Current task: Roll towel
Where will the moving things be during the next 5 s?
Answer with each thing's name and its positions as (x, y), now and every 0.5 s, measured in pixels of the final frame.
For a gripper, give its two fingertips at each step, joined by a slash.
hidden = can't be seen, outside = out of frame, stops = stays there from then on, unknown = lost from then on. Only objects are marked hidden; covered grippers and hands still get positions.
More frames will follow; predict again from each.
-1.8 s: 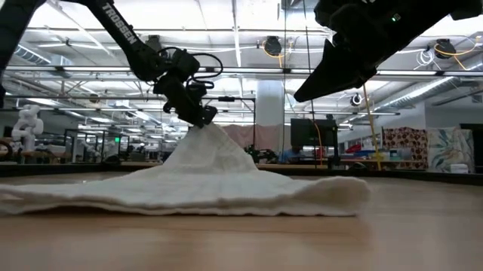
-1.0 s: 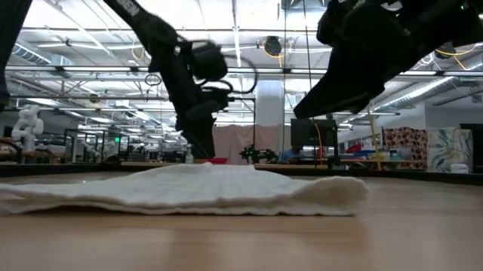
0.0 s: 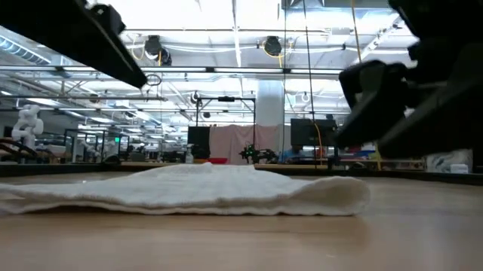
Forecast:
white striped towel: (192, 192) (192, 192) (192, 192) (192, 192) (196, 192) (198, 193) (197, 177) (194, 138) (199, 137) stops
robot's left gripper: (147, 83)/(130, 74) (87, 101)/outside (38, 187)/outside (78, 187)/(4, 233) (78, 230)/(60, 244) (55, 202)/(53, 202) (78, 154)/(77, 154) (108, 85)/(108, 85) (130, 74)/(129, 74) (131, 74)/(131, 74) (83, 86)/(82, 86)
robot's right gripper: (377, 152)/(336, 145) (367, 191)/(326, 179) (336, 210)/(328, 208) (337, 216)/(336, 215) (338, 218)/(338, 218) (399, 157)/(376, 157) (440, 163)/(380, 138) (424, 208)/(364, 174) (368, 199)/(330, 164) (365, 207)/(353, 198) (415, 124)/(413, 124)

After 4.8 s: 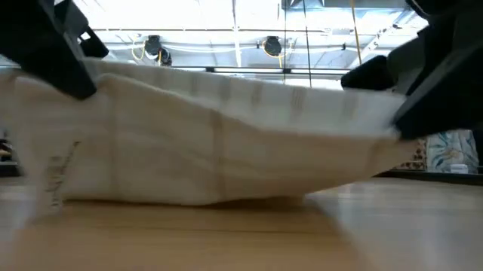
white striped towel: (200, 135) (201, 139) (203, 143) (201, 147) (186, 150) (170, 154) (160, 161) (161, 168) (193, 173) (222, 189) (234, 192)
robot's left gripper: (95, 93)/(94, 92) (92, 104)/(92, 103) (130, 93)/(130, 92) (125, 105)/(125, 105) (113, 126)/(113, 125) (51, 122)/(19, 100) (25, 178)/outside (41, 200)/outside outside (66, 209)/(65, 208) (84, 214)/(83, 213)
robot's right gripper: (393, 133)/(389, 134) (414, 178)/(401, 178) (441, 177)/(369, 155) (368, 154)/(326, 138) (312, 147)/(309, 146) (290, 151)/(290, 151) (276, 153)/(276, 153) (270, 156)/(270, 156) (360, 181)/(359, 182) (430, 226)/(396, 224) outside/(420, 110)

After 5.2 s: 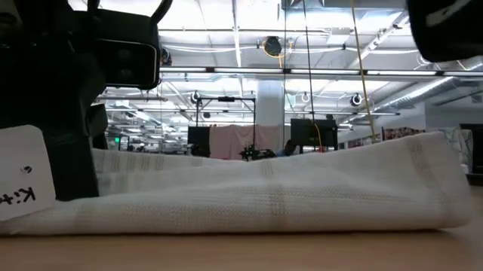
white striped towel: (238, 192) (238, 193) (230, 196) (209, 186) (189, 177) (172, 175) (172, 176) (171, 176) (191, 168) (206, 172) (219, 181)
robot's left gripper: (88, 213)/(88, 212) (96, 212)/(95, 210) (95, 211)/(94, 210) (47, 202)/outside outside outside (65, 91)/outside outside outside (45, 103)/(41, 103) outside
robot's right gripper: outside/(448, 41) (413, 181)/(351, 152) (379, 234)/(337, 207) (363, 239)/(352, 232) (348, 240)/(345, 239) (333, 245)/(331, 245) (336, 246)/(333, 245) (334, 242)/(332, 242) (344, 228)/(337, 229) (325, 65)/(311, 92) (376, 122)/(345, 144)

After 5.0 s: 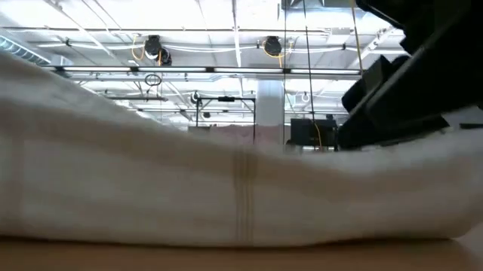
white striped towel: (219, 181) (221, 204) (221, 221) (211, 214) (210, 212) (219, 211) (208, 206) (189, 181) (173, 158) (174, 146) (192, 159)
robot's left gripper: outside outside (51, 195)/outside (83, 186)/(62, 206) (61, 152)/(21, 157) (90, 194)/(67, 209) (98, 190)/(78, 203) (51, 107)/outside outside outside outside
robot's right gripper: (376, 122)/(345, 144) (391, 85)/(348, 117) (333, 175)/(311, 175) (314, 154)/(300, 151) (481, 167)/(377, 142) (445, 237)/(348, 191) (395, 230)/(376, 222) (310, 144)/(310, 144) (267, 95)/(267, 95) (268, 80)/(267, 80) (348, 48)/(348, 49)

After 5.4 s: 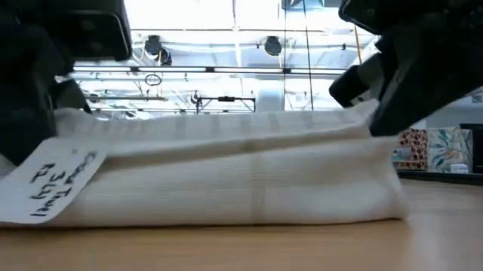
white striped towel: (208, 169) (208, 180) (200, 190) (190, 190) (189, 190) (190, 191) (196, 193) (206, 190) (211, 172) (211, 171) (224, 163)
robot's left gripper: (35, 181)/(33, 180) (68, 202)/(67, 200) (71, 199)/(69, 196) (69, 181)/(57, 169) outside (86, 142)/outside (97, 217)/(15, 265) (72, 215)/(68, 216) (94, 153)/(92, 149) (90, 171)/(89, 167) (12, 165)/(6, 159)
robot's right gripper: (384, 137)/(382, 138) (429, 100)/(386, 103) (296, 144)/(278, 134) (287, 237)/(282, 225) (288, 239)/(284, 230) (287, 238)/(285, 231) (294, 243)/(288, 237) (409, 153)/(356, 147) (441, 195)/(353, 152) (385, 228)/(323, 183) (409, 234)/(395, 231)

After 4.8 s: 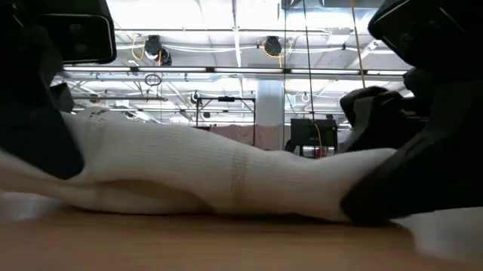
white striped towel: (211, 175) (223, 167) (207, 178) (198, 171) (194, 172) (190, 173) (191, 176) (203, 181) (219, 183) (219, 187) (211, 185)
robot's left gripper: (75, 173)/(73, 170) outside outside outside (4, 60)/outside (64, 179)/outside (10, 206)/(1, 206) (56, 217)/(53, 214) (84, 212)/(81, 207) (83, 217)/(65, 192) (101, 49)/outside
robot's right gripper: (347, 211)/(319, 190) (454, 179)/(433, 189) (365, 211)/(363, 214) (338, 209)/(337, 212) (327, 208)/(326, 211) (325, 208)/(324, 211) (347, 198)/(339, 213) (422, 105)/(348, 111) (372, 233)/(316, 185) (354, 247)/(326, 226) (326, 233)/(319, 234)

